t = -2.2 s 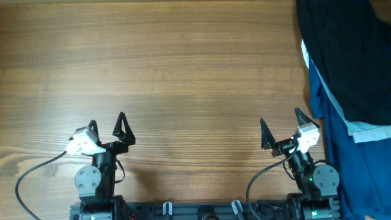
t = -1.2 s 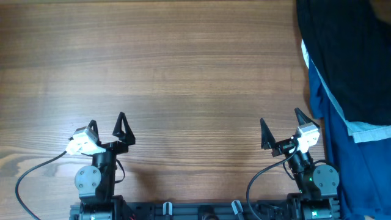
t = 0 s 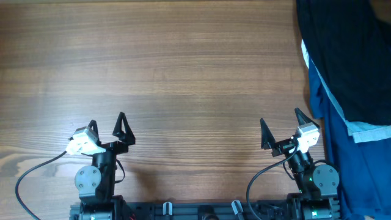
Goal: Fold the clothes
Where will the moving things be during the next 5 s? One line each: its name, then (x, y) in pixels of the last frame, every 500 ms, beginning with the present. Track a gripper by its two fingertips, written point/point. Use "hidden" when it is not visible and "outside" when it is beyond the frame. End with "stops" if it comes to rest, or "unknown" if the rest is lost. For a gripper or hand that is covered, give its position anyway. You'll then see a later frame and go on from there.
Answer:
black shorts: (351, 58) (351, 58) (351, 58) (351, 58) (351, 58) (351, 58) (351, 58) (305, 64) (249, 71) (227, 73) (227, 73)
robot's left gripper: (95, 120)/(122, 114) (98, 118)/(125, 114) (88, 97)/(121, 94) (95, 77)/(125, 69) (102, 85)/(131, 76) (103, 85)/(131, 76) (103, 84)/(132, 76) (97, 71)/(125, 63) (101, 73)/(129, 66) (151, 61)/(175, 63) (184, 57)/(184, 57)
robot's right gripper: (263, 120)/(295, 109) (264, 119)/(296, 108) (276, 82)/(317, 66) (262, 34)/(293, 22) (305, 38)/(334, 38) (321, 50)/(341, 51) (336, 52)/(336, 52) (295, 4)/(295, 4) (215, 31)/(215, 31) (209, 45)/(210, 45) (208, 46)/(210, 45)

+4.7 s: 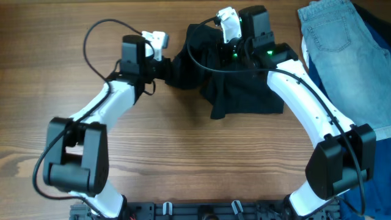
black shorts: (227, 73) (227, 73) (211, 68) (209, 68) (209, 65) (209, 66) (209, 64) (207, 64) (206, 64) (204, 64) (208, 47)
robot's left gripper: (167, 57)/(190, 63) (178, 56)/(178, 56) (179, 21)/(179, 21) (178, 21)/(178, 21) (180, 24)/(180, 24) (178, 25)/(178, 25) (176, 27)/(176, 27) (176, 27)/(176, 27) (175, 27)/(175, 27) (175, 27)/(175, 27) (166, 8)/(166, 8)
robot's right gripper: (209, 46)/(210, 45) (207, 49)/(213, 46) (207, 54)/(220, 48) (207, 43)/(218, 38) (243, 43)/(255, 41) (234, 74)/(245, 73) (260, 56)/(272, 56) (245, 73)/(261, 69) (248, 89)/(264, 84) (256, 74)/(267, 70) (290, 4)/(291, 3)

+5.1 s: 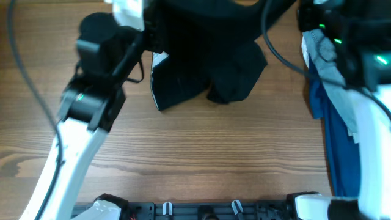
black shorts: (209, 43) (211, 64) (211, 75) (201, 64) (205, 72) (219, 100) (198, 93) (192, 87) stops
robot's left gripper: (157, 0)/(157, 0) (114, 20)/(115, 20) outside outside outside (124, 29)/(125, 29) (152, 20)/(152, 20) (147, 6)/(147, 6) (125, 3)/(156, 2) (129, 40)/(159, 38) (131, 43)/(161, 41)
robot's right gripper: outside (358, 21)/(359, 20) outside outside (365, 5)/(365, 5) (380, 45)/(380, 45) (280, 17)/(280, 17) (254, 15)/(254, 15) (233, 6)/(259, 3) (259, 36)/(281, 43) (254, 43)/(266, 49)

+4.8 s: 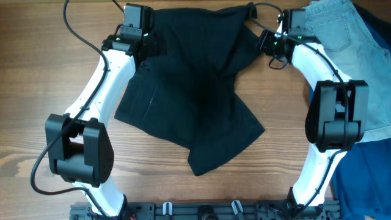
black shorts: (192, 87) (192, 87) (193, 86) (194, 86) (193, 86) (196, 84) (200, 83) (200, 83) (200, 83) (210, 78) (213, 76)
robot's left gripper: (131, 43)/(161, 41) (131, 43)/(161, 41) (131, 43)/(161, 41) (131, 43)/(161, 41) (131, 43)/(161, 41) (131, 43)/(161, 41) (128, 50)/(159, 47) (126, 49)/(157, 45) (126, 49)/(157, 45) (126, 49)/(157, 45) (133, 77)/(163, 72)
robot's right gripper: (257, 43)/(271, 49) (255, 49)/(260, 51) (262, 57)/(262, 57) (271, 53)/(286, 59) (257, 55)/(261, 57) (282, 48)/(288, 50) (267, 66)/(295, 74) (207, 122)/(230, 116) (227, 120)/(227, 120) (261, 94)/(265, 95) (247, 104)/(268, 106)

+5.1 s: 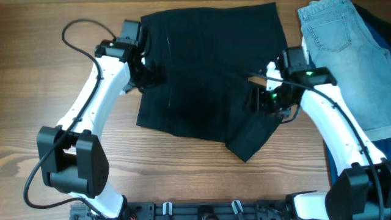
black shorts: (213, 76) (213, 76) (213, 77) (214, 77) (211, 79) (209, 81) (208, 82) (206, 81) (205, 79) (213, 73) (206, 63)
robot's left gripper: (134, 89)/(163, 82) (139, 128)/(157, 116) (154, 119)/(154, 119) (154, 118)/(154, 118) (140, 123)/(140, 123) (139, 127)/(139, 126) (138, 130)/(138, 130) (137, 130)/(138, 130) (136, 126)/(137, 126) (140, 129)/(140, 128) (136, 81)/(136, 81)
robot's right gripper: (243, 109)/(263, 113) (235, 137)/(256, 143) (236, 149)/(256, 154) (241, 151)/(242, 151) (274, 131)/(281, 134) (245, 145)/(265, 149) (250, 163)/(267, 172) (258, 164)/(258, 164) (286, 114)/(286, 114) (301, 93)/(302, 93) (274, 41)/(274, 41)

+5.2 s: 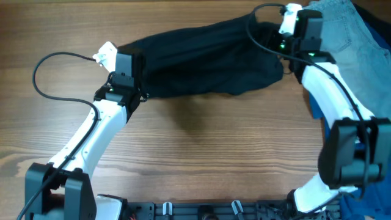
black shorts: (202, 59) (192, 51) (189, 48) (191, 50) (200, 60) (202, 62) (204, 63) (210, 65) (192, 68) (198, 72) (211, 75)
robot's left gripper: (129, 63)/(129, 62) (110, 36)/(121, 25) (110, 57)/(134, 42) (109, 62)/(135, 50) (115, 67)/(141, 59) (115, 39)/(142, 36) (128, 57)/(150, 56) (150, 73)/(151, 73) (135, 66)/(135, 66) (137, 63)/(138, 63) (195, 68)/(196, 68)
robot's right gripper: (264, 30)/(264, 30) (248, 17)/(256, 17) (238, 35)/(262, 35) (225, 69)/(249, 65) (233, 92)/(256, 91) (234, 81)/(261, 78) (234, 75)/(261, 71) (232, 59)/(251, 57) (235, 70)/(235, 70) (235, 81)/(235, 81) (232, 59)/(232, 59)

